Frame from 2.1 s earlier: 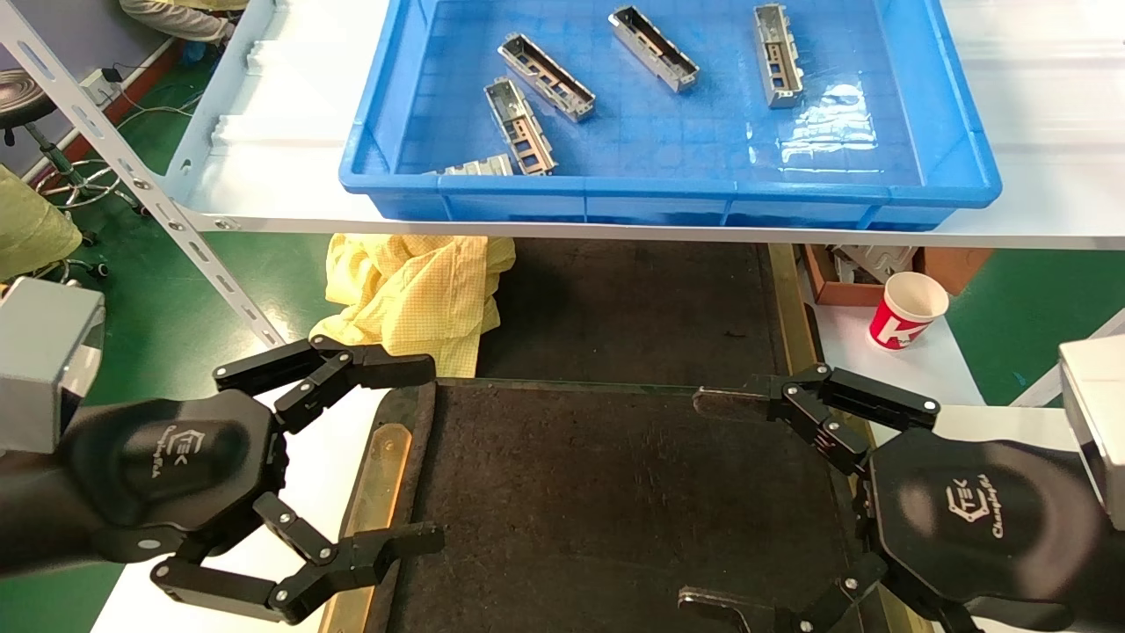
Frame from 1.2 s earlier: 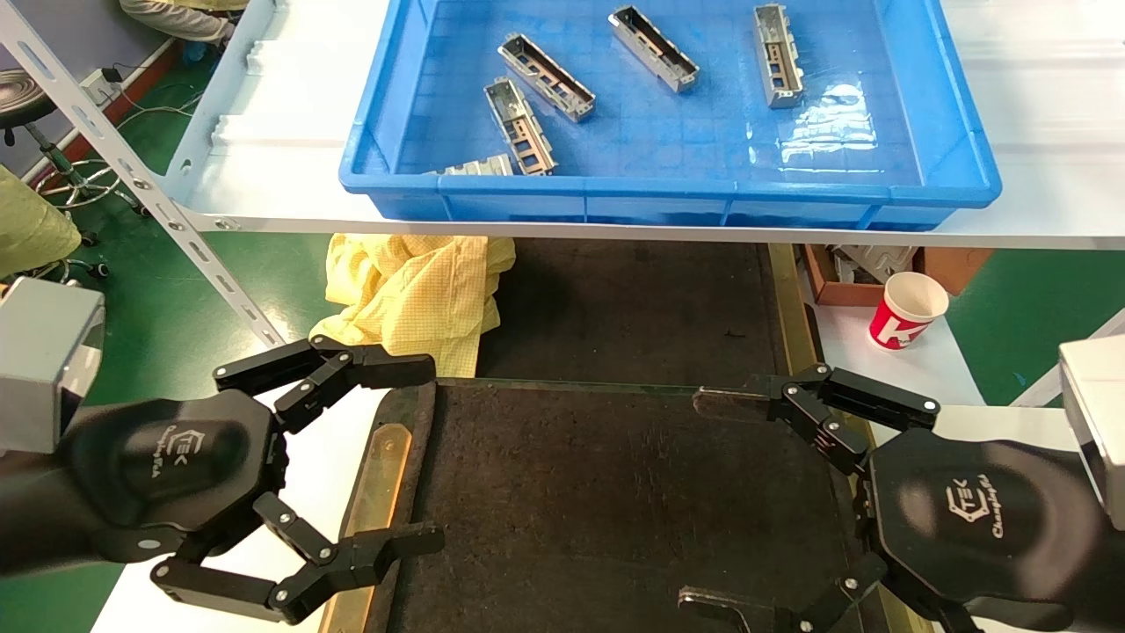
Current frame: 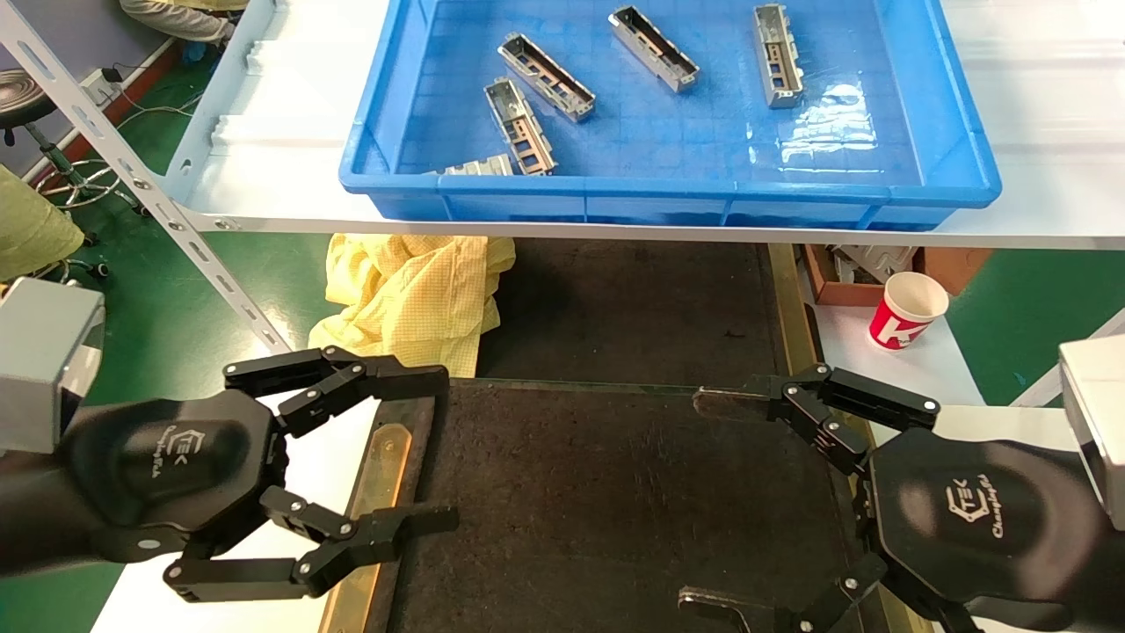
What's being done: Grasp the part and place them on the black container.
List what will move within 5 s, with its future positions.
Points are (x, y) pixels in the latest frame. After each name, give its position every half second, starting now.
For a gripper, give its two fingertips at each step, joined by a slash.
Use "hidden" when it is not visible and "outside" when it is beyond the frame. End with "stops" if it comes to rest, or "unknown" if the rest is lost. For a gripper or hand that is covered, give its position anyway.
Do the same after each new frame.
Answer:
left gripper: (447, 380)/(457, 517) (460, 407)/(465, 478) (468, 428)/(469, 452) (468, 434)/(468, 447) (467, 432)/(468, 448) (464, 418)/(468, 462) (455, 393)/(463, 493) (438, 375)/(448, 526) (433, 370)/(443, 535) stops
right gripper: (694, 401)/(680, 600) (694, 401)/(680, 600) (694, 401)/(680, 600) (694, 401)/(680, 600) (704, 327)/(684, 507) (715, 156)/(675, 287) (709, 48)/(650, 136) (710, 23)/(643, 94) (703, 25)/(638, 81) (687, 40)/(637, 79) (674, 44)/(650, 65)

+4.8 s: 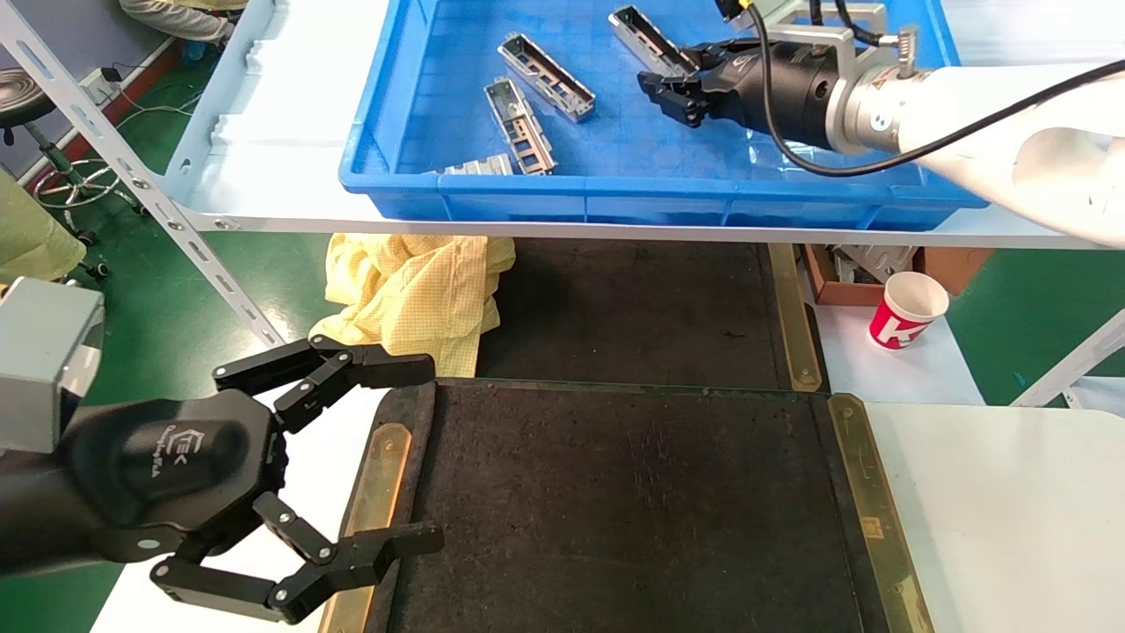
grey metal part: (652, 47) (661, 18) (673, 11) (670, 93) (632, 243) (571, 357) (521, 419) (497, 446) (486, 456) (483, 459) (479, 462)
right gripper: (670, 55)/(640, 81) (680, 28)/(664, 42) (699, 22)/(685, 41) (712, 97)/(696, 128) (672, 234)/(664, 266) (604, 345)/(598, 377) (549, 408)/(546, 437) (525, 435)/(521, 461) (512, 446)/(509, 472) (508, 450)/(504, 476) (504, 455)/(498, 479)

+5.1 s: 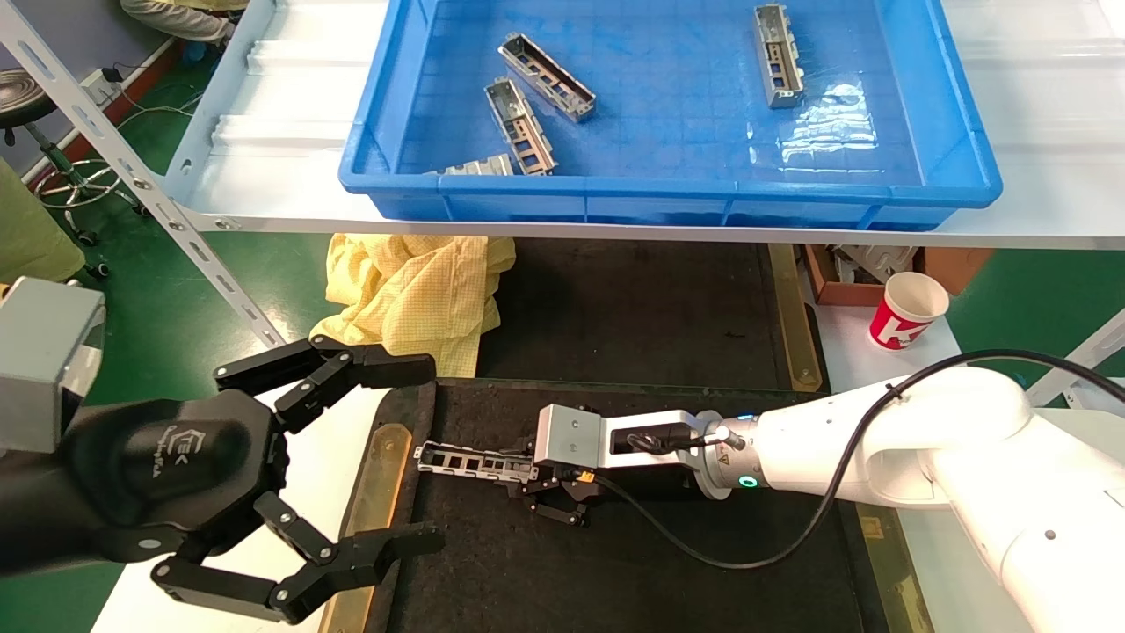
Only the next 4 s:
right gripper: (503, 455)/(497, 480) (501, 438)/(495, 483) (504, 403)/(493, 484) (523, 379)/(506, 479) (553, 362)/(528, 472) (583, 346)/(549, 466) (637, 351)/(606, 496) (685, 387)/(667, 574) (696, 408)/(684, 614)

